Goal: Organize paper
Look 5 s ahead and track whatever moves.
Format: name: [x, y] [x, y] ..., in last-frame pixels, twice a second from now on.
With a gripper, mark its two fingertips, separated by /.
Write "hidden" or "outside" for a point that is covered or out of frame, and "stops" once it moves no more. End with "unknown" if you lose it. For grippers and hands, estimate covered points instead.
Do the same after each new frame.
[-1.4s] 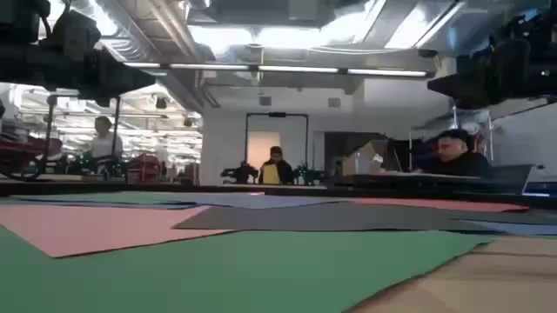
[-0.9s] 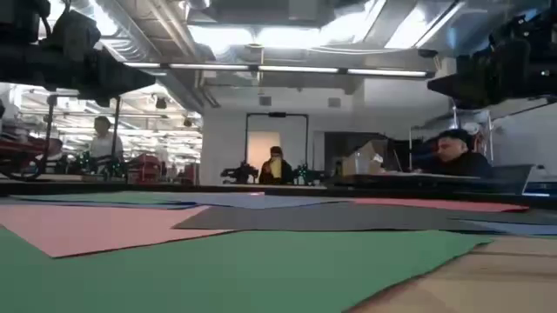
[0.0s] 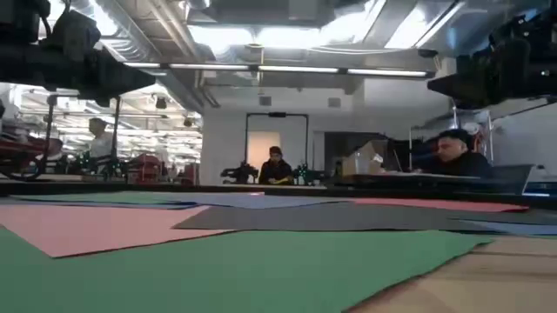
right gripper: [427, 86]/[429, 83] [427, 86]/[429, 83] [427, 86]/[429, 83] [427, 86]/[429, 83] [427, 86]/[429, 83] [427, 86]/[429, 83] [427, 86]/[429, 83] [423, 69]/[425, 66] [412, 27]/[414, 24] [361, 6]/[364, 4] [338, 44]/[340, 41]

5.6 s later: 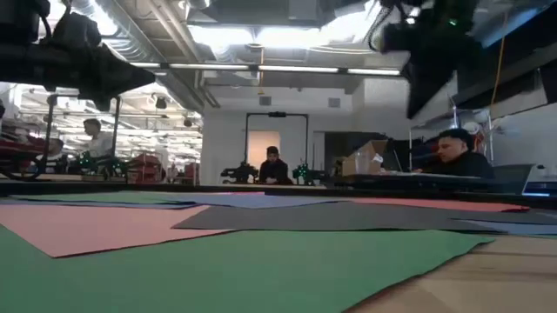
red paper sheet: [430, 204] [430, 204] [430, 204] [430, 204] [430, 204] [433, 203] [437, 191] [454, 149] [448, 131] [444, 123] [440, 116]
left gripper: [155, 78]/[153, 76] [154, 76]/[152, 73] [157, 98]/[155, 96] [157, 100]/[155, 98] [157, 102]/[156, 100] [157, 101]/[155, 99] [163, 81]/[160, 79] [188, 84]/[183, 82] [256, 110]/[249, 108] [321, 119]/[309, 117] [386, 128]/[370, 127]
right gripper: [410, 119]/[408, 116] [484, 149]/[475, 145] [523, 196]/[500, 183] [517, 204]/[497, 189] [510, 211]/[493, 194] [473, 201]/[466, 193] [442, 169]/[439, 166] [421, 87]/[418, 85] [429, 49]/[426, 46] [428, 40]/[425, 37] [427, 30]/[425, 28]

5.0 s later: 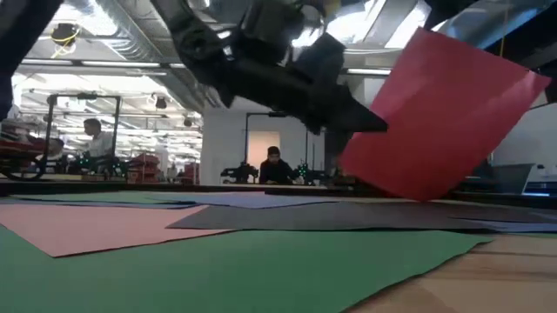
red paper sheet: [440, 116] [451, 110] [451, 110] [440, 113] [430, 137] [418, 205] stops
dark gray paper sheet: [331, 217] [331, 217] [331, 217] [266, 216] [216, 215] [197, 215] stops
green paper sheet: [209, 269] [209, 269] [209, 269] [165, 262] [131, 256] [117, 253] stops
pink paper sheet: [103, 225] [103, 225] [103, 225] [63, 222] [33, 219] [24, 217] stops
blue paper sheet: [515, 227] [515, 227] [515, 227] [478, 226] [446, 225] [428, 223] stops
dark gray paper sheet: [480, 214] [480, 214] [480, 214] [434, 212] [399, 211] [383, 210] stops
blue paper sheet: [251, 200] [251, 200] [251, 200] [228, 199] [209, 198] [200, 197] stops
green paper sheet: [109, 197] [109, 197] [109, 197] [86, 196] [69, 196] [61, 196] stops
left gripper: [386, 128]/[370, 127] [404, 168]/[381, 163] [385, 180]/[366, 177] [358, 196]/[348, 193] [337, 202]/[332, 199] [326, 189]/[322, 186] [331, 186]/[327, 183] [367, 156]/[362, 154] [387, 67]/[382, 66] [314, 65]/[310, 63] [291, 78]/[288, 76]
right gripper: [427, 30]/[425, 28] [427, 27]/[425, 24] [426, 26]/[424, 23] [428, 28]/[424, 25] [438, 36]/[428, 32] [466, 55]/[438, 50] [475, 173]/[460, 169] [482, 181]/[468, 174] [503, 185]/[482, 177] [507, 191]/[484, 179] [501, 196]/[481, 182]

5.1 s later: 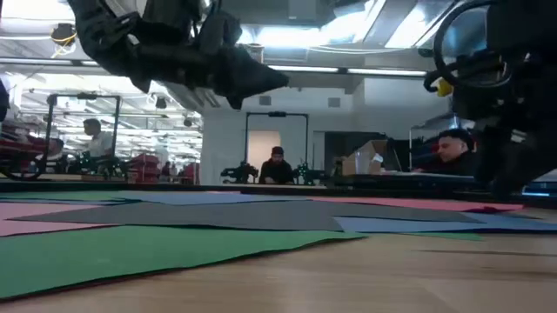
red paper sheet: [418, 205] [418, 205] [418, 205] [433, 201] [448, 197] [463, 193] [489, 203] [515, 212] [514, 220] [507, 229] [507, 229]
left gripper: [289, 81]/[286, 79] [288, 86]/[285, 84] [286, 92]/[284, 90] [286, 92]/[284, 90] stops
right gripper: [500, 197]/[480, 183] [500, 212]/[483, 193] [488, 212]/[479, 195] [489, 196]/[481, 183] [490, 180]/[483, 171] [491, 164]/[486, 159] outside outside outside outside outside

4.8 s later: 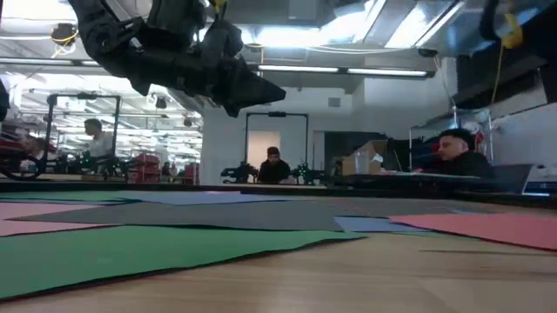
red paper sheet: [507, 229] [507, 229] [507, 229] [509, 228] [511, 228] [513, 227] [496, 233] [479, 238] [466, 243] [466, 243] [473, 243]
left gripper: [285, 96]/[283, 93] [285, 98]/[282, 96] [285, 101]/[282, 98] [284, 103]/[281, 100] [283, 104]/[281, 102] [283, 106]/[280, 103] [283, 107]/[280, 104] [282, 108]/[280, 105] [281, 110]/[278, 107] [292, 104]/[290, 102] [304, 178]/[300, 176]
right gripper: outside outside outside outside outside outside outside outside [456, 189]/[453, 185] [467, 216]/[462, 213] [477, 218]/[472, 216]

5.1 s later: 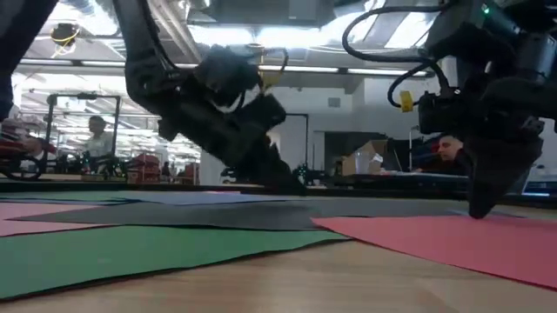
red paper sheet: [474, 243] [480, 241] [480, 241] [484, 240] [492, 232] [494, 230] [505, 227] [508, 226] [510, 226] [529, 221] [526, 220]
left gripper: [306, 193]/[302, 191] [302, 205]/[298, 203] [343, 170]/[339, 168] [335, 196]/[332, 193] [331, 206]/[328, 203] stops
right gripper: [479, 218]/[473, 217] [483, 218]/[478, 217] [483, 219]/[479, 217] [490, 218]/[485, 217] [521, 204]/[516, 202] [539, 207]/[534, 205] outside outside outside outside outside

